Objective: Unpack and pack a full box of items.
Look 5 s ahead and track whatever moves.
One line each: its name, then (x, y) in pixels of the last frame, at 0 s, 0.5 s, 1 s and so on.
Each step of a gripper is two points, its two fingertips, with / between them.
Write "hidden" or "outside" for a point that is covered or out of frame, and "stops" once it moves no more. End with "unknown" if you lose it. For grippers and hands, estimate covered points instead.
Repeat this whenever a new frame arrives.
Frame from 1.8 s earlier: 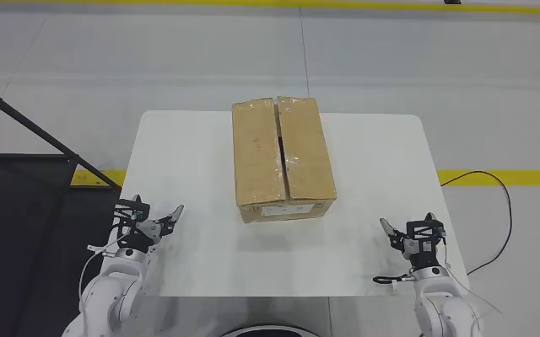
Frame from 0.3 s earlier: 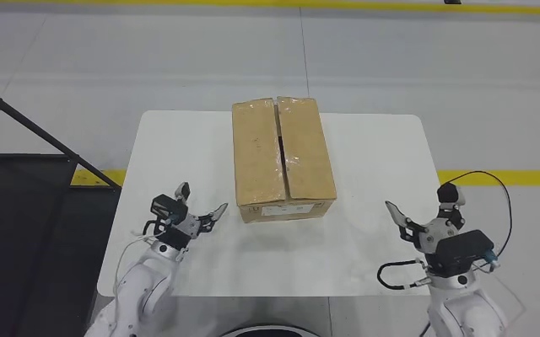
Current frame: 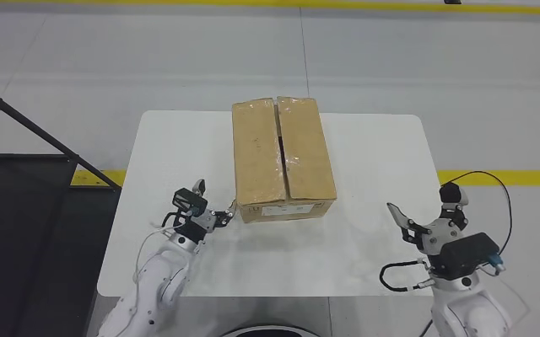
brown cardboard box: (283, 160) (289, 160) (298, 159) (306, 158) (307, 158) (307, 158) (308, 156) (308, 154) (311, 152) (313, 151) (316, 151)
robot's left gripper: (196, 179)/(242, 202) (218, 180)/(261, 207) (251, 181)/(291, 215) (280, 187)/(316, 226) (187, 161)/(235, 185) (147, 139)/(198, 155) (148, 130)/(199, 144) (148, 130)/(199, 144) (148, 130)/(199, 144) (173, 133)/(222, 151) (213, 134)/(256, 157)
robot's right gripper: (384, 205)/(454, 182) (382, 207)/(448, 183) (388, 210)/(453, 188) (397, 210)/(464, 189) (380, 214)/(446, 188) (322, 248)/(379, 214) (305, 229)/(358, 204) (319, 210)/(369, 194) (341, 197)/(392, 187) (373, 206)/(422, 185) (395, 213)/(447, 194)

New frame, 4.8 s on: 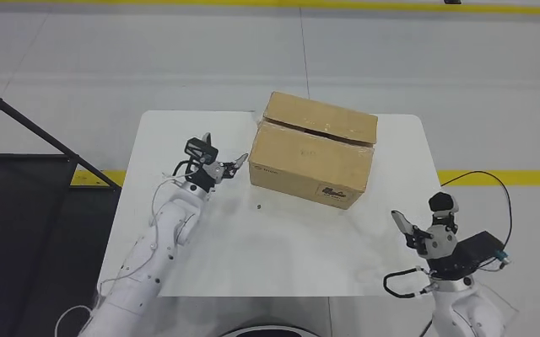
clear tape strip: (256, 117) (257, 120) (257, 121) (257, 121) (257, 121) (257, 121) (257, 121) (257, 122) (255, 124) (248, 129) (244, 141)
robot's left gripper: (203, 133)/(247, 155) (221, 140)/(264, 165) (209, 139)/(255, 161) (125, 136)/(181, 144) (141, 130)/(196, 144) (176, 114)/(224, 137) (212, 107)/(249, 138) (230, 100)/(266, 129) (213, 93)/(255, 116) (194, 105)/(239, 122) (184, 133)/(231, 146)
robot's right gripper: (390, 213)/(442, 192) (399, 213)/(449, 194) (411, 198)/(460, 180) (420, 170)/(462, 159) (394, 124)/(416, 135) (401, 118)/(409, 137) stops

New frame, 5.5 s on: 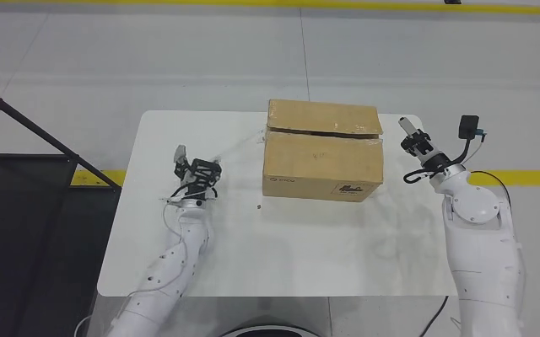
brown cardboard box: (323, 151) (323, 151) (323, 151) (323, 151) (323, 151) (323, 151) (308, 154) (289, 158) (273, 161) stops
clear tape strip: (236, 148) (224, 147) (219, 145) (222, 150) (222, 152) (222, 152) (207, 155) (189, 154) (175, 156) (171, 157) (171, 160)
robot's left gripper: (173, 146)/(219, 157) (142, 150)/(192, 156) (115, 159)/(167, 159) (101, 166)/(154, 162) (72, 161)/(135, 150) (71, 158)/(139, 151) (71, 154)/(139, 150) (83, 148)/(152, 148) (116, 150)/(179, 163) (151, 153)/(204, 175) (170, 154)/(219, 181)
robot's right gripper: (401, 118)/(409, 137) (401, 118)/(409, 137) (401, 118)/(409, 137) (401, 118)/(409, 137) (399, 111)/(404, 134) (376, 101)/(379, 125) (360, 111)/(363, 129) (344, 120)/(349, 134) (327, 125)/(334, 136) stops

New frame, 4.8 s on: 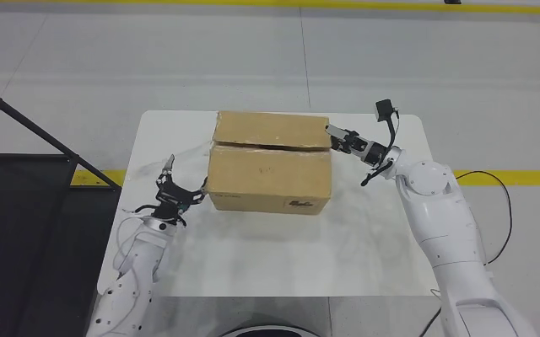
brown cardboard box: (269, 163) (271, 163) (273, 163) (273, 164) (273, 166) (273, 171) (273, 175) (273, 177) (273, 176) (273, 165) (273, 165)
robot's left gripper: (164, 153)/(214, 178) (150, 152)/(205, 174) (138, 150)/(197, 167) (141, 150)/(201, 171) (157, 161)/(213, 196) (179, 176)/(222, 216) stops
robot's right gripper: (327, 127)/(332, 136) (337, 128)/(339, 136) (342, 144)/(335, 152) (357, 149)/(329, 159) (343, 209)/(322, 202) (332, 220)/(319, 203) (328, 186)/(317, 183) (326, 136)/(319, 163) (327, 110)/(318, 142) (329, 68)/(323, 103) (305, 74)/(319, 100)

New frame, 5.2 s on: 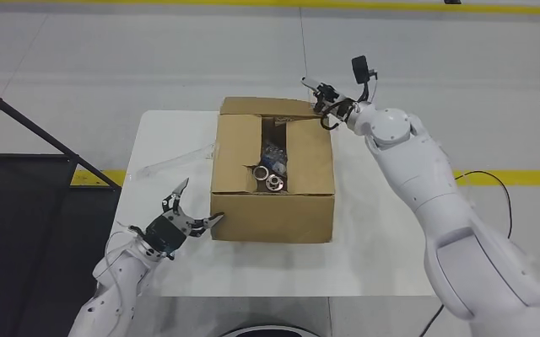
robot's left gripper: (181, 175)/(224, 215) (175, 173)/(222, 212) (140, 154)/(203, 182) (142, 149)/(206, 175) (178, 133)/(236, 168) (188, 131)/(245, 168) (186, 132)/(244, 167) (187, 133)/(245, 168) (205, 124)/(261, 164) (237, 123)/(284, 163) (256, 133)/(298, 167)
robot's right gripper: (303, 78)/(319, 104) (317, 68)/(327, 94) (343, 92)/(340, 108) (353, 102)/(345, 116) (353, 102)/(345, 116) (353, 102)/(345, 116) (353, 102)/(345, 116) (353, 102)/(345, 116) (347, 110)/(335, 114) (391, 111)/(363, 119) (401, 109)/(367, 117)

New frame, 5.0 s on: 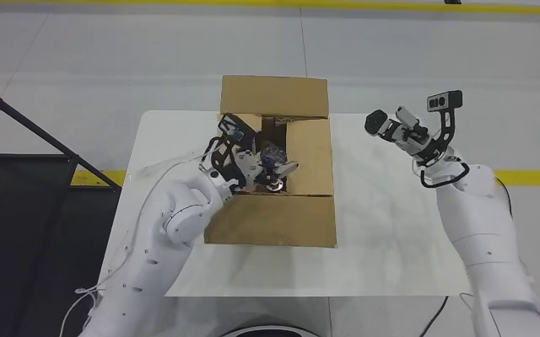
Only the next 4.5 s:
brown cardboard box: (273, 163) (273, 163) (273, 163) (273, 163) (273, 163) (273, 163) (279, 163) (284, 163) stops
robot's left gripper: (256, 133)/(298, 167) (273, 149)/(309, 162) (275, 158)/(313, 167) (284, 167)/(317, 163) (288, 160)/(317, 157) (311, 142)/(344, 142) (342, 146)/(382, 152) (348, 159)/(393, 166) (338, 129)/(382, 133) (236, 115)/(261, 118)
robot's right gripper: (401, 109)/(367, 117) (410, 112)/(373, 121) (408, 113)/(371, 122) (411, 115)/(374, 123) (412, 115)/(373, 123) (445, 112)/(397, 115) (504, 127)/(444, 123) (508, 136)/(448, 133) (503, 127)/(443, 121) (395, 100)/(361, 111)

